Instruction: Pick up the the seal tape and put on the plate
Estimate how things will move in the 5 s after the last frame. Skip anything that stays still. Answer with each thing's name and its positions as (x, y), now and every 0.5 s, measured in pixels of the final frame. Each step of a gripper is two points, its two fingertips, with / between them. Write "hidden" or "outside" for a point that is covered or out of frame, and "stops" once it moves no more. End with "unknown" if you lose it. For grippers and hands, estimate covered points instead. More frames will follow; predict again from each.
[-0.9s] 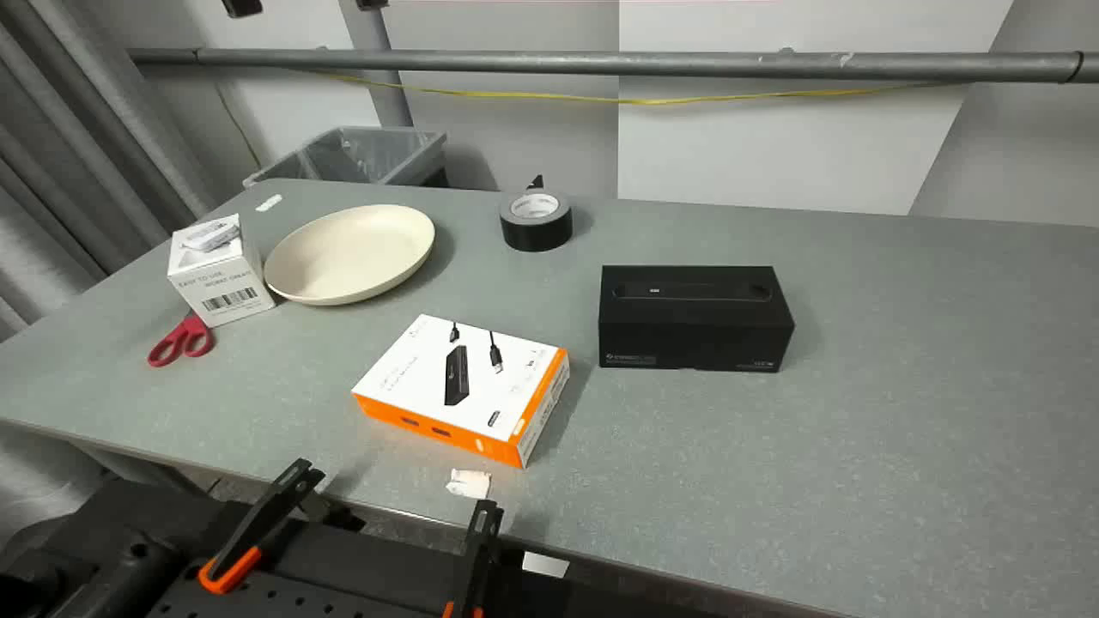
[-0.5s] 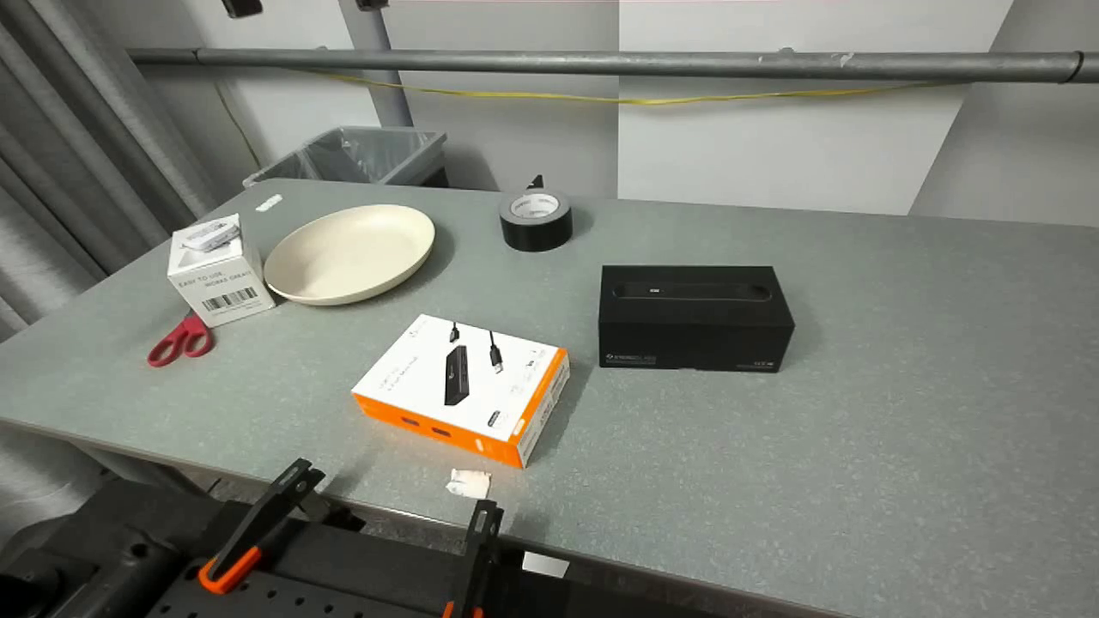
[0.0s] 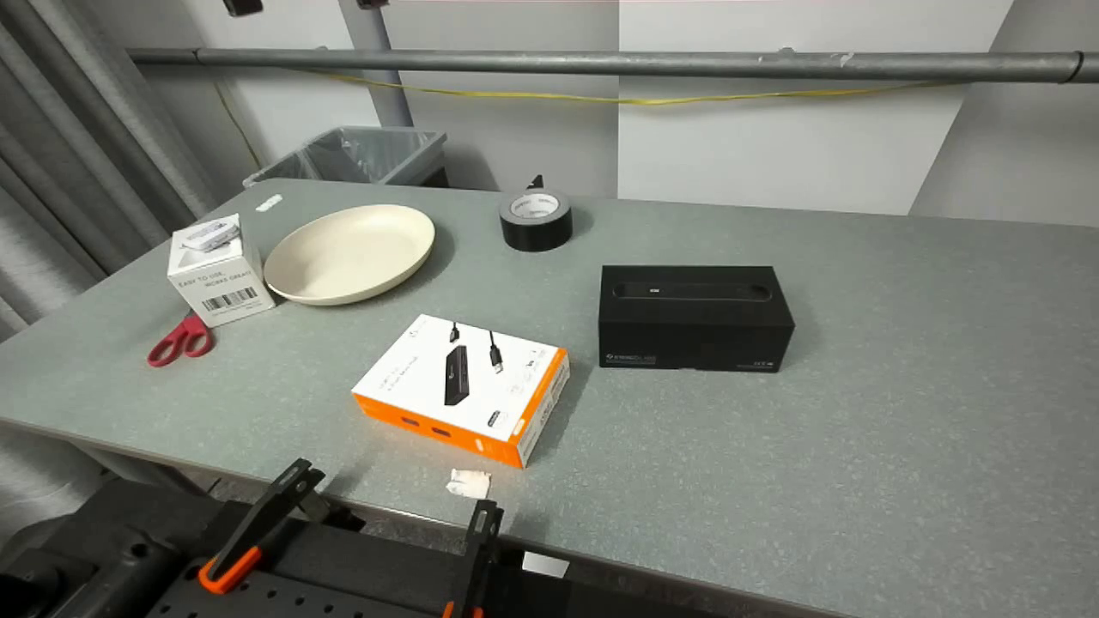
black duct tape roll: (536, 220) (536, 220) (536, 220) (536, 220) (536, 220) (536, 220) (536, 220) (536, 217) (509, 186) (441, 155) (392, 218)
black robot gripper: (246, 12)/(373, 5) (344, 62)/(437, 58) (409, 113)/(484, 114) (417, 124)/(488, 126) (460, 174)/(512, 180) (482, 201)/(529, 206) (499, 207)/(530, 209) (505, 203)/(518, 205) (475, 171)/(488, 173) (402, 144)/(417, 144) (349, 218)/(366, 213)

